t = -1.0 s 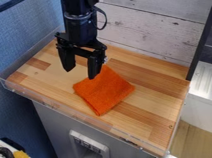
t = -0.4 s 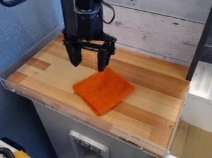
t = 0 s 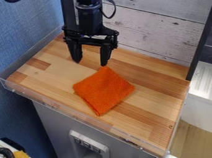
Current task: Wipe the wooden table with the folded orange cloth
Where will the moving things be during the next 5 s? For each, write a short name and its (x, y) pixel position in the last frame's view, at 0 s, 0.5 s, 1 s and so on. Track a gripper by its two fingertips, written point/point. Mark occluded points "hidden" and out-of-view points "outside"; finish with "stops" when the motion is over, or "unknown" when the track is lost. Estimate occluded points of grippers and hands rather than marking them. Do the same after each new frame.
folded orange cloth: (103, 90) (103, 90) (103, 88) (102, 86) (101, 84) (95, 73) (87, 60) (83, 54) (76, 55) (82, 63) (83, 65)
black robot gripper: (78, 63)/(103, 66) (87, 69)/(101, 71) (90, 76)/(100, 77) (92, 82)/(99, 83) (94, 89)/(99, 89) (89, 81)/(92, 81) (80, 66)/(83, 67) (75, 60)/(79, 61) (65, 60)/(72, 61) (62, 51)/(79, 56) (66, 52)/(87, 59)

